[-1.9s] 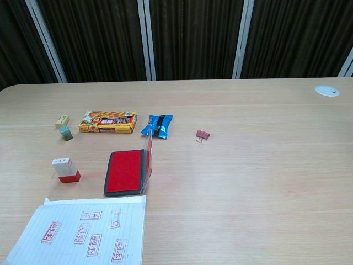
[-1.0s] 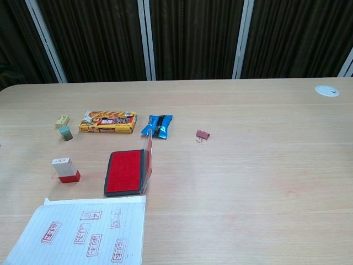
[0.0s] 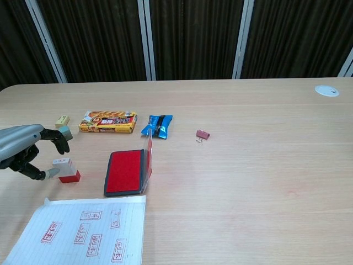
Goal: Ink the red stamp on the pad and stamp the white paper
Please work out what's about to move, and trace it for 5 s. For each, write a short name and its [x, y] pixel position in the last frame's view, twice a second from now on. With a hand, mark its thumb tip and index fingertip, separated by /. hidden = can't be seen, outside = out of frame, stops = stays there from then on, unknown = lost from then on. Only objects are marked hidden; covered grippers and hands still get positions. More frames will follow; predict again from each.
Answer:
white and red stamp: [66, 171] [66, 171] [66, 171] [66, 171] [78, 155] [98, 145] [119, 151] [124, 155] [124, 157] [123, 158] [122, 151]
left robot hand: [58, 170]/[68, 152] [61, 171]/[69, 154] [61, 169]/[67, 156] [62, 166]/[64, 158] [74, 150]/[76, 141] [96, 141]/[98, 132] [117, 147]/[120, 139] [123, 152]/[125, 143] [123, 154]/[125, 145] [123, 156]/[124, 147] [121, 149]/[122, 140]

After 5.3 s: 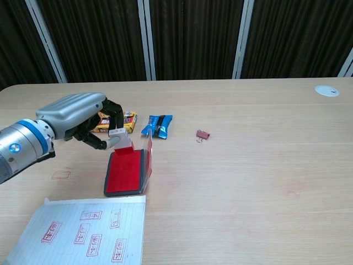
white and red stamp: [121, 141] [72, 158] [43, 187] [46, 204] [49, 205] [50, 208] [51, 211] [51, 212] [50, 204] [49, 179] [45, 146]
left robot hand: [119, 139]/[120, 130] [65, 155]/[71, 143] [35, 183]/[42, 172] [39, 201]/[46, 190] [43, 203]/[49, 192] [44, 207]/[51, 196] [44, 210]/[51, 199] [45, 211]/[51, 200] [44, 204]/[50, 192] [42, 178]/[47, 166] [37, 144]/[40, 133]

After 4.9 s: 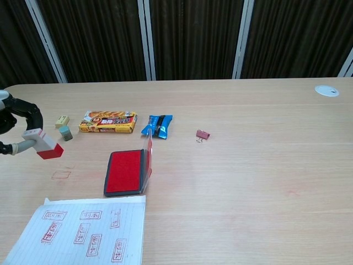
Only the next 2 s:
white and red stamp: [43, 144] [56, 161] [61, 168] [63, 171] [63, 171]
left robot hand: [35, 142]/[38, 130] [50, 158]/[53, 149] [52, 166]/[57, 155] [44, 170]/[58, 147] [37, 171]/[58, 132]

